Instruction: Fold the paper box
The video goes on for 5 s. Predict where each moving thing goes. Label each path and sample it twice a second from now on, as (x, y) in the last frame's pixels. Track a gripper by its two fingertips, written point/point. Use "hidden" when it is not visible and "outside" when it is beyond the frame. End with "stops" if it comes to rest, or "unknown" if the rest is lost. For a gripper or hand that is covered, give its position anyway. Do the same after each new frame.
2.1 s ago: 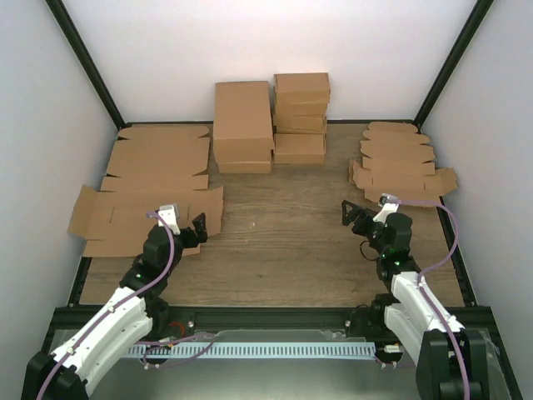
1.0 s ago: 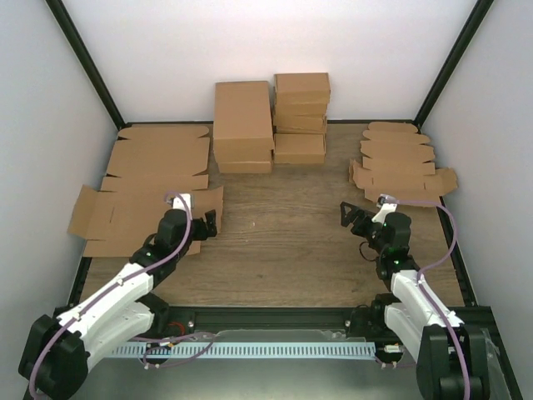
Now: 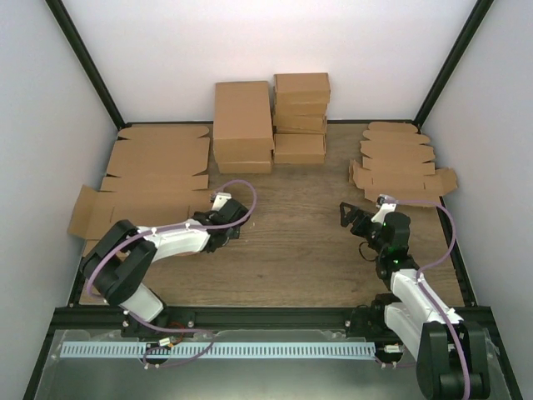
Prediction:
large flat cardboard box blank: (150, 193) (150, 193) (142, 193) (133, 192) (148, 192) (170, 198) (169, 202) (167, 202) stops
robot's left gripper: (202, 218)/(230, 221) (209, 218)/(215, 218) (198, 206)/(198, 206) (176, 190)/(176, 190) (186, 186)/(186, 186) (206, 180)/(218, 174) (184, 172)/(212, 162) (152, 197)/(177, 181) (152, 202)/(177, 187) stops
robot's right gripper: (341, 204)/(363, 212) (341, 204)/(363, 212) (341, 203)/(363, 211) (341, 204)/(363, 211) (341, 204)/(362, 212) (340, 205)/(362, 213) (334, 209)/(354, 217) (274, 206)/(293, 204) (251, 217)/(264, 216) (242, 220)/(249, 220) (240, 217)/(241, 217)

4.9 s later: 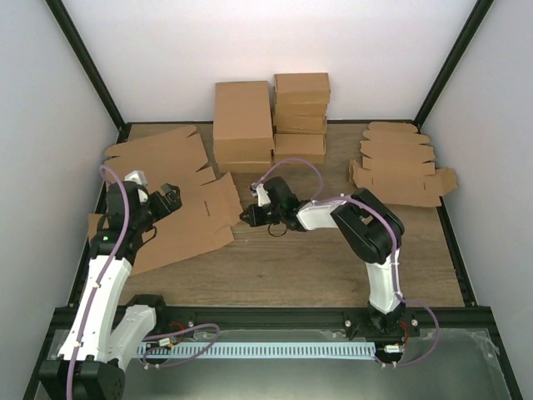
large flat cardboard box blank: (165, 201) (163, 198) (173, 193) (194, 176) (207, 167) (215, 163) (214, 163) (215, 161) (212, 162) (208, 162) (207, 159)
robot's left gripper: (153, 202)/(178, 188) (144, 197)/(170, 183) (133, 190)/(160, 176) (124, 183)/(155, 171) (156, 220)/(181, 205) (147, 224)/(169, 205) (144, 220)/(163, 203) (156, 219)/(164, 211) (158, 212)/(159, 212) (166, 215)/(166, 215) (155, 199)/(155, 198)
robot's right gripper: (241, 217)/(241, 217) (236, 210)/(236, 210) (242, 196)/(243, 196) (263, 185)/(263, 185) (283, 183)/(283, 183) (291, 182)/(291, 182) (290, 183)/(290, 183) (287, 184)/(288, 183) (279, 174)/(282, 173) (258, 156)/(277, 150) (261, 163)/(292, 157)

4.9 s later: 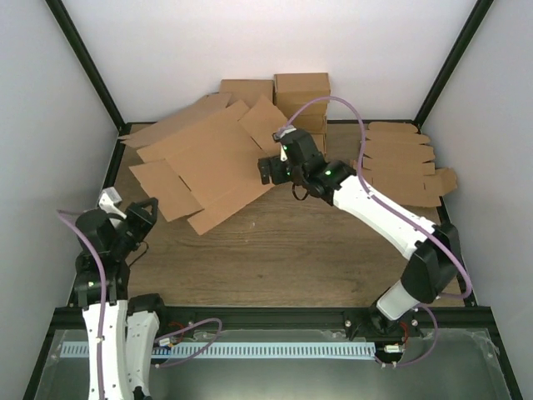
large flat cardboard box blank: (207, 159) (214, 160) (214, 160) (214, 160) (216, 161) (227, 166) (242, 188) (257, 198) (265, 218) (264, 229) (259, 230)
robot's left gripper: (157, 200)/(157, 200) (157, 204)/(157, 204) (158, 204)/(158, 204) (159, 204)/(159, 204) (127, 202)/(146, 183) (118, 190)/(144, 172) (132, 192)/(157, 177) (150, 203)/(173, 190) (155, 203)/(176, 191) (175, 217)/(192, 205) (180, 224)/(198, 212)
robot's right gripper: (259, 165)/(290, 157) (271, 195)/(294, 205) (247, 191)/(261, 205) (244, 193)/(247, 197) (246, 186)/(247, 186) (261, 194)/(262, 194) (301, 218)/(302, 218) (321, 221)/(322, 221) (337, 216)/(338, 217) (333, 219)/(335, 220) (329, 222)/(332, 222)

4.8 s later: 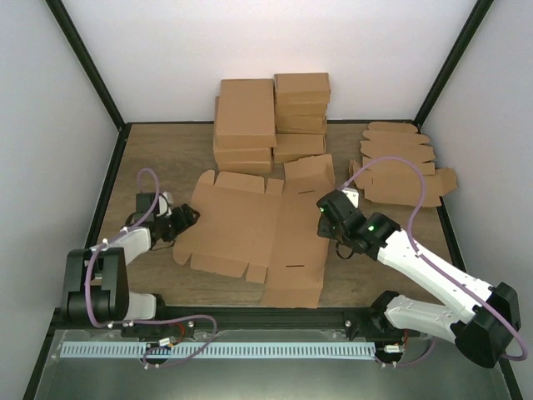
robot's left gripper: (183, 225)/(199, 213) (167, 222)/(188, 208) (162, 229)/(183, 212) (163, 238)/(183, 219) (169, 244)/(187, 224) (163, 245)/(182, 224) (168, 252)/(184, 232) (174, 252)/(186, 234) (180, 240)/(184, 234) (180, 238)/(181, 237) (180, 227)/(180, 227)
robot's right gripper: (329, 220)/(331, 221) (329, 222)/(332, 223) (309, 221)/(337, 224) (272, 232)/(292, 230) (268, 234)/(268, 234) stops

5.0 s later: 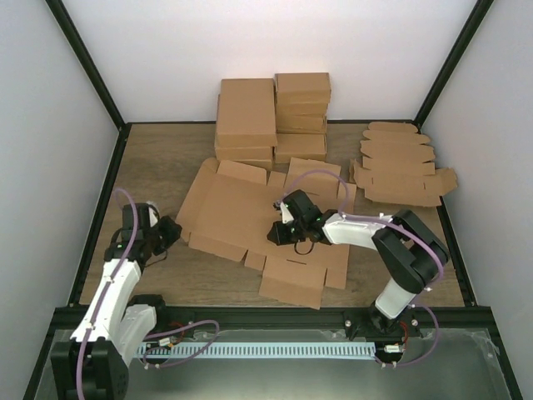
large flat cardboard box blank: (267, 224) (262, 225) (255, 222) (251, 220) (247, 219) (245, 219) (244, 222) (242, 227) (242, 227) (241, 228) (249, 223)
robot's left gripper: (180, 227)/(180, 227) (175, 231)/(175, 231) (171, 233)/(171, 233) (162, 227)/(162, 227) (160, 226)/(160, 226) (159, 226)/(159, 226) (158, 229)/(158, 229) (158, 233)/(158, 233) (159, 232)/(159, 231) (157, 233)/(162, 228) (139, 227)/(160, 206)
robot's right gripper: (268, 237)/(271, 237) (268, 234)/(271, 233) (266, 231)/(273, 230) (270, 223)/(290, 222) (305, 216)/(330, 222) (312, 229)/(334, 240) (312, 237)/(333, 249) (307, 229)/(322, 240) (308, 228)/(317, 235) (313, 236)/(315, 238) (322, 226)/(322, 226)

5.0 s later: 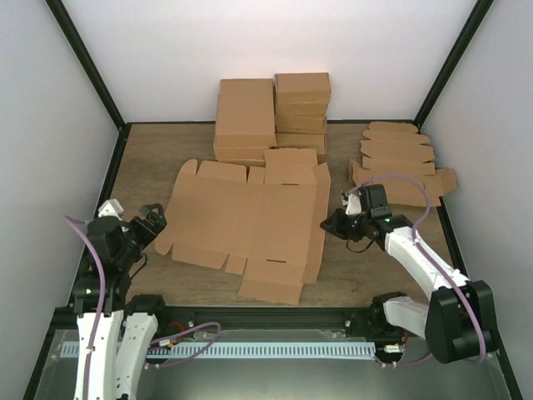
large flat cardboard box blank: (250, 223) (251, 224) (252, 225) (252, 225) (253, 222) (254, 217) (248, 213) (259, 201) (247, 197) (241, 183) (239, 186)
robot's left gripper: (139, 226)/(161, 205) (172, 198)/(180, 179) (169, 183)/(165, 165) (171, 186)/(167, 166) (170, 187)/(166, 167) (157, 190)/(166, 172) (162, 183)/(180, 176) (162, 185)/(183, 179) (148, 174)/(173, 170) (126, 168)/(156, 169) (136, 175)/(164, 169)
robot's right gripper: (322, 225)/(322, 225) (324, 227)/(324, 227) (326, 228)/(326, 228) (326, 228)/(326, 228) (326, 229)/(327, 229) (325, 215)/(325, 215) (309, 206)/(309, 206) (324, 199)/(324, 199) (303, 206)/(303, 205) (296, 176)/(296, 176) (304, 172)/(304, 172)

